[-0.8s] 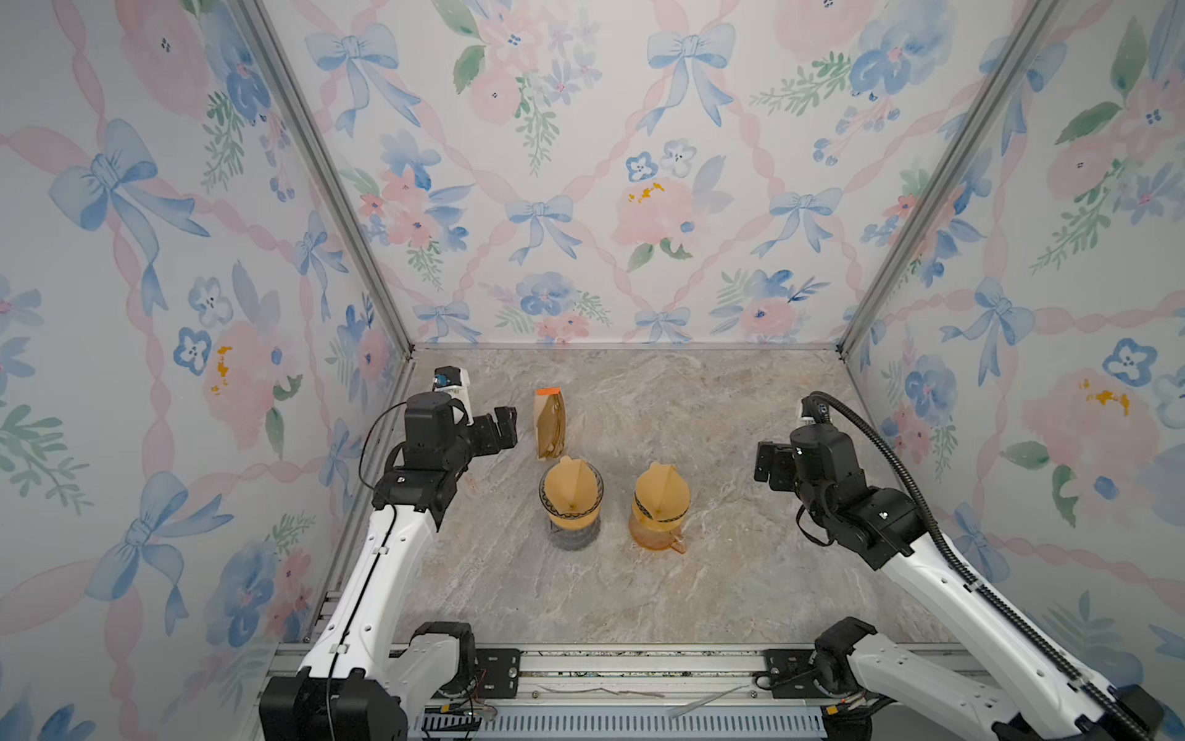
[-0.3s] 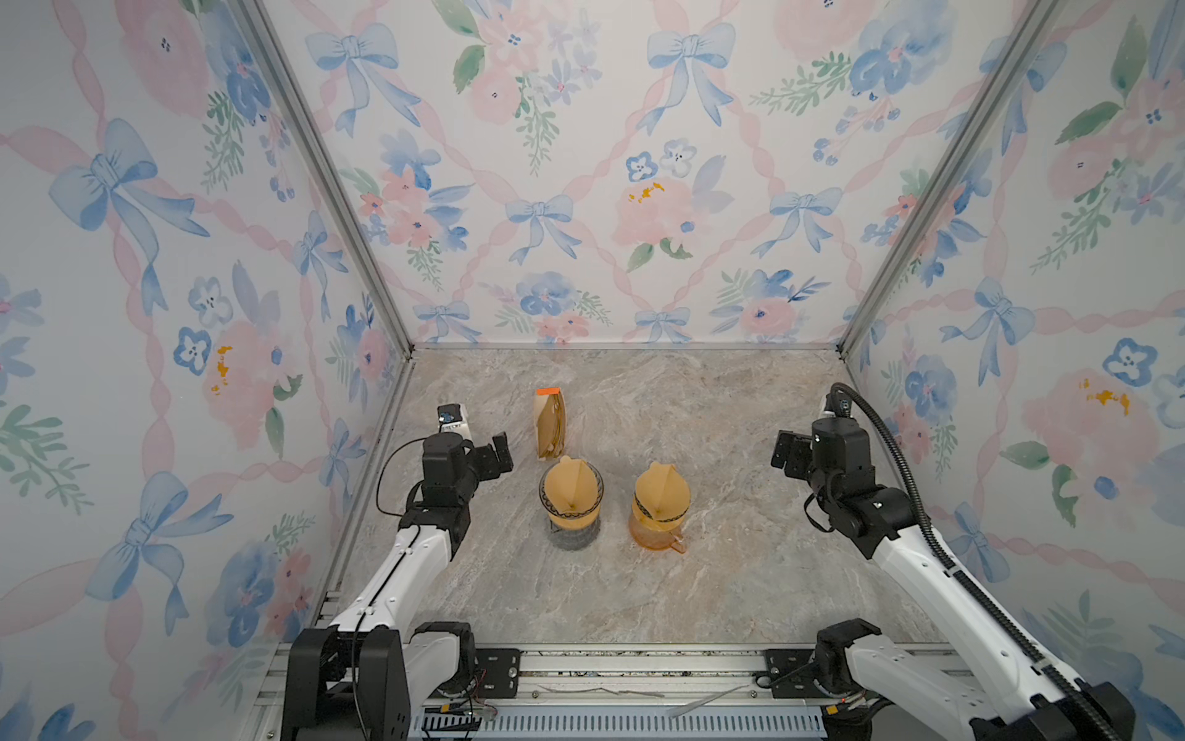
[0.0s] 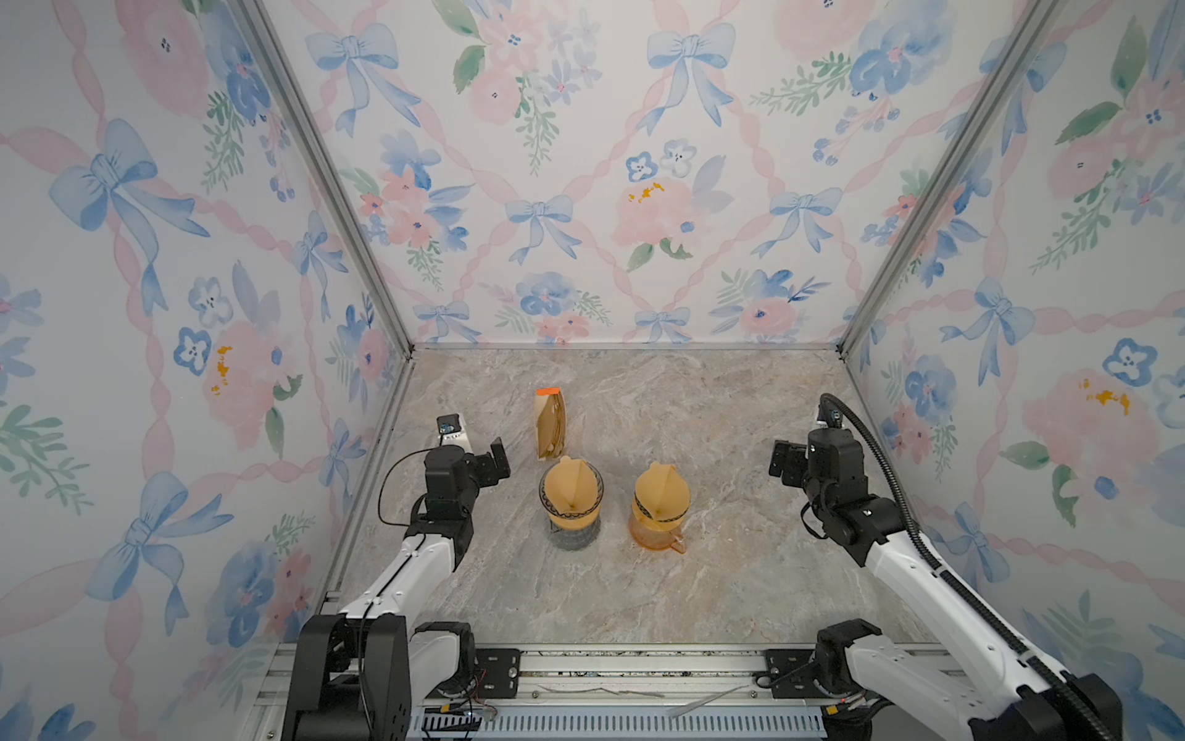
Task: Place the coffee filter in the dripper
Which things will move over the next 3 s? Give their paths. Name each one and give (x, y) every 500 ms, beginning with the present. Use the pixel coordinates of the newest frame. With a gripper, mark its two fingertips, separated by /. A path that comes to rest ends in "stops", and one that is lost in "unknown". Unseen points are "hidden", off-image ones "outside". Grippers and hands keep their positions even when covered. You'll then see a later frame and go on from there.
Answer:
robot's right gripper: (781, 443)/(834, 451) (775, 448)/(827, 453) (770, 445)/(821, 449) (763, 446)/(811, 448) (772, 444)/(818, 448) (763, 444)/(807, 446) (759, 445)/(801, 445)

